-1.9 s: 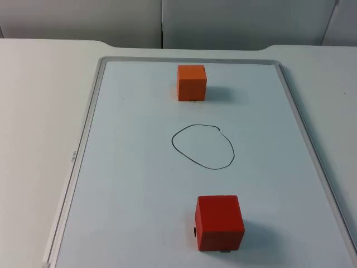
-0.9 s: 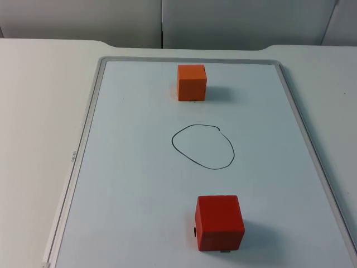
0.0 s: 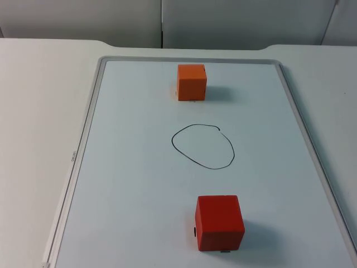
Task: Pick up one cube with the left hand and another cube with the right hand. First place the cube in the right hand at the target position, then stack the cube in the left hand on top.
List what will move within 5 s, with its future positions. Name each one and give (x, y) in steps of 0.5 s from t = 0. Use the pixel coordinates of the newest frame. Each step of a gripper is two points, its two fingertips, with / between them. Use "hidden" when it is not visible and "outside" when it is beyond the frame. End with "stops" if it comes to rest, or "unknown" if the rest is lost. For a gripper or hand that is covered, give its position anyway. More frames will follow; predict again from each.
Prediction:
robot's left gripper: outside (174, 30)/(221, 40) (178, 58)/(224, 58) (179, 64)/(223, 63) (177, 69)/(220, 69) (177, 76)/(218, 77) (185, 76)/(209, 76) outside/(200, 1) outside outside (17, 3)/(59, 17)

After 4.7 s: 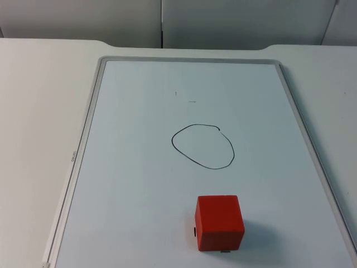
robot's left gripper: outside outside/(38, 92) outside/(7, 149) stops
robot's right gripper: outside outside outside outside outside (238, 162)/(244, 106) (237, 221)/(242, 167) (224, 245)/(228, 196) (220, 242)/(223, 211) (230, 164)/(240, 133) outside

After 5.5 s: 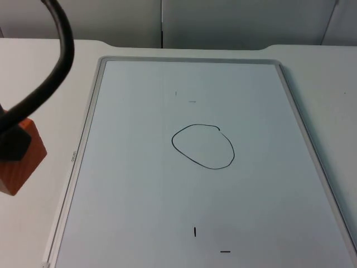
red cube: hidden hidden (265, 21) (249, 57) (227, 114) (214, 136) (210, 136) (211, 136) (212, 137) (212, 139) (211, 140)
robot's right gripper: outside outside (318, 35)/(353, 20) (217, 74)/(245, 57) (217, 141)/(240, 126) (200, 143)/(222, 129) (206, 153)/(227, 138) (204, 151)/(226, 137) (204, 151)/(226, 137) (204, 153)/(227, 137) (203, 152)/(228, 135)

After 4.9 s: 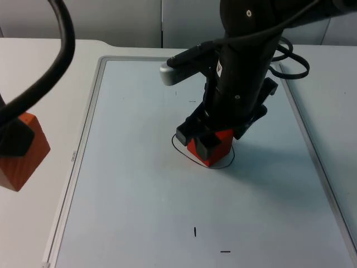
orange cube: (14, 147) (15, 144) (33, 78) (131, 28) (221, 77) (215, 97) (216, 104) (217, 107) (215, 114) (217, 117) (217, 118)
robot's left gripper: outside/(13, 143) outside/(13, 143) outside/(25, 53) outside/(181, 7) (222, 85)/(253, 98) (223, 93)/(251, 108) (208, 89)/(234, 101) (209, 103)/(234, 116) (209, 101)/(235, 114) (209, 107)/(234, 119) (201, 111)/(234, 128)
robot's right gripper: (203, 153)/(228, 136) (205, 103)/(232, 86) outside stops

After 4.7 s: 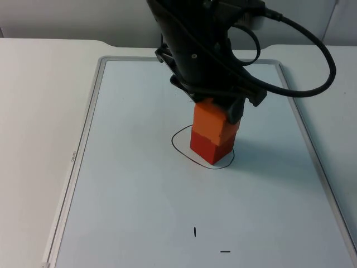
robot's left gripper: (209, 107)/(234, 120) (202, 87)/(237, 105) outside outside outside outside stops

